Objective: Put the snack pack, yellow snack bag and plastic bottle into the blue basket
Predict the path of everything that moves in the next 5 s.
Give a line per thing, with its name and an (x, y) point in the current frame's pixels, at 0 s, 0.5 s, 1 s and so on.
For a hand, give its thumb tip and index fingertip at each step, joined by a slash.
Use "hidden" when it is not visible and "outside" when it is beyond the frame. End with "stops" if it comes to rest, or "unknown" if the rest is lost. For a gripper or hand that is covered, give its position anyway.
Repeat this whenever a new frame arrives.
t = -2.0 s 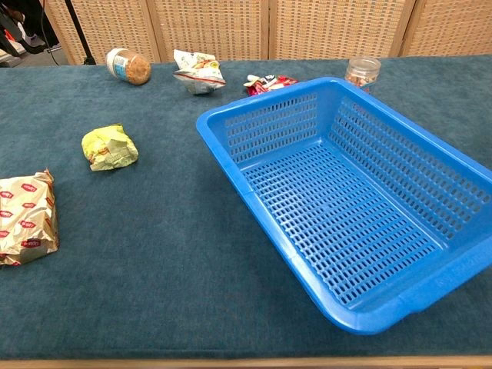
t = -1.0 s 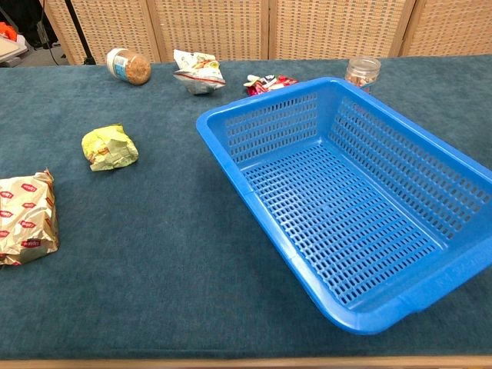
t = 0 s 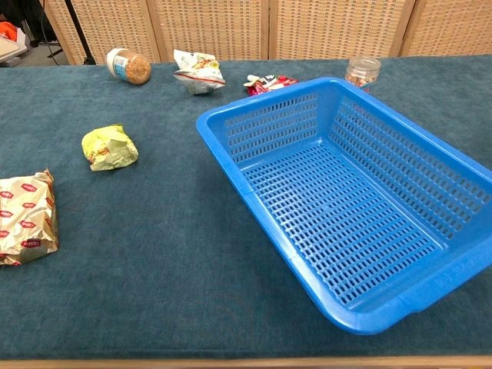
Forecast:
gold snack pack with red logos: (24, 218) (24, 218) (24, 218) (24, 218) (12, 211) (4, 170) (55, 90) (185, 59) (290, 98) (312, 169) (312, 184)
left robot hand: outside (0, 203)/(14, 155) (0, 220)/(68, 169) (0, 241)/(79, 192) (0, 230)/(50, 186) (0, 188)/(35, 152) (31, 108)/(83, 74) (159, 80)/(210, 37) (262, 117)/(307, 72) (276, 148)/(327, 94) (221, 106)/(274, 43)

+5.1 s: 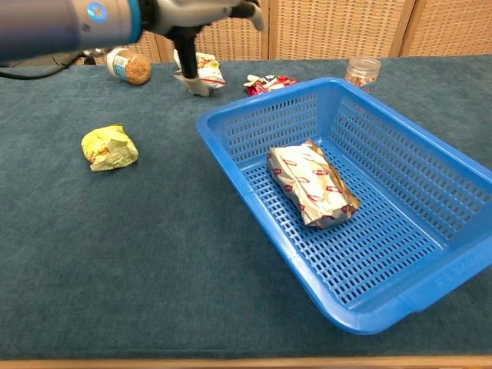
yellow snack bag: (110, 148) (110, 148) (110, 148) (110, 148) (110, 148) (113, 142) (114, 107) (150, 59) (234, 33) (286, 92) (285, 168)
left robot hand: (208, 95)/(261, 29) (28, 72)/(91, 15) (0, 117)/(58, 69) (49, 151)/(106, 102) (81, 164)/(126, 123) (98, 162)/(124, 133) (104, 128)/(123, 98) (140, 84)/(161, 45) (220, 65)/(246, 16) (270, 111)/(300, 59) (256, 129)/(298, 57)

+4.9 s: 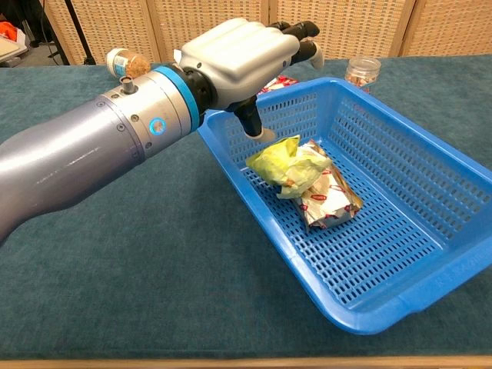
yellow snack bag: (287, 166) (276, 176) stops
left robot hand: (274, 136)/(318, 68) (183, 100)/(215, 15) (80, 94)/(104, 1) outside outside outside outside outside outside outside outside
right robot hand: outside outside outside outside outside outside (454, 74)/(434, 0) (414, 78)/(385, 8) (389, 90)/(354, 29) (371, 101)/(332, 50) (378, 98)/(345, 52)

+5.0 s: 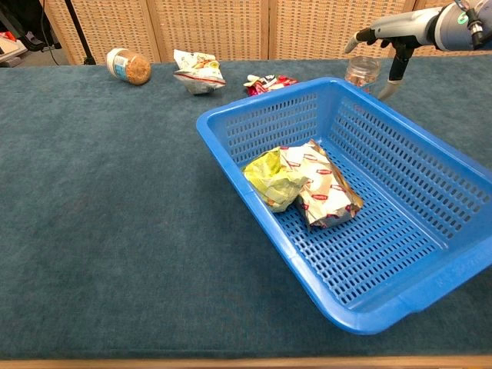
clear plastic bottle with blue label: (358, 89) (359, 89) (365, 88) (368, 81) (371, 57) (368, 25) (376, 22) (400, 38) (408, 61) (406, 95) (388, 166)
right robot hand: (378, 98)/(345, 52) (374, 101)/(347, 70) (376, 99)/(355, 73) (377, 93)/(360, 68) (381, 71)/(362, 42) (384, 34)/(360, 6) (394, 31)/(368, 5) (416, 54)/(390, 19) (421, 84)/(391, 46) (422, 118)/(386, 81) (424, 128)/(368, 61)

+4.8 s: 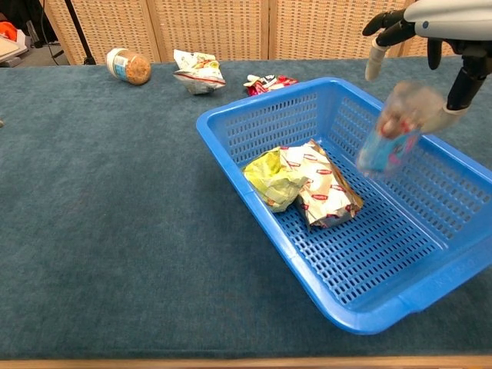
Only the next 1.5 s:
clear plastic bottle with blue label: (398, 131) (373, 218) (395, 235) (400, 238)
right robot hand: (421, 130)/(370, 79) (430, 125)/(365, 35) outside outside

